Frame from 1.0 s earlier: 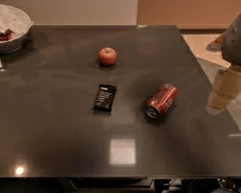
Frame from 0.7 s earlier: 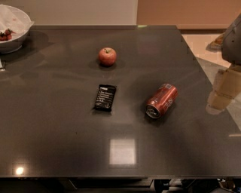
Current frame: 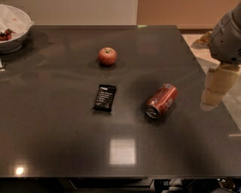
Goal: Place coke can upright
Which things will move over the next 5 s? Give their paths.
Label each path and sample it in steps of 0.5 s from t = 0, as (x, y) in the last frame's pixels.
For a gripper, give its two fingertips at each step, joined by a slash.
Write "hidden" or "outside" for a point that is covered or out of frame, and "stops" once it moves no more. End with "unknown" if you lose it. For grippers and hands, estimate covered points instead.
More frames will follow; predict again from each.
red coke can: (162, 101) (162, 101) (162, 101) (162, 101) (162, 101) (162, 101) (161, 101) (161, 100) (160, 98) (158, 97) (155, 97)
robot gripper: (206, 109)/(194, 43) (198, 113)/(175, 53) (190, 117)/(156, 64) (183, 121)/(141, 75) (180, 124)/(133, 84) (180, 125)/(132, 88) (174, 123)/(135, 93) (167, 119)/(141, 99) (163, 116)/(142, 98) (157, 114)/(139, 94) (150, 112)/(136, 89)

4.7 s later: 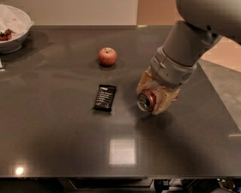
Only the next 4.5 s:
red coke can: (157, 96) (154, 97) (152, 97) (150, 97) (149, 97) (148, 100) (149, 103) stops
robot gripper: (154, 113)/(137, 92) (148, 111)/(135, 88) (144, 109)/(136, 84) (142, 106)/(137, 82) (140, 103)/(139, 80) (141, 105)/(140, 82) (145, 108)/(143, 85) (146, 107)/(144, 84) (147, 106)/(145, 84) (148, 106)/(146, 84)

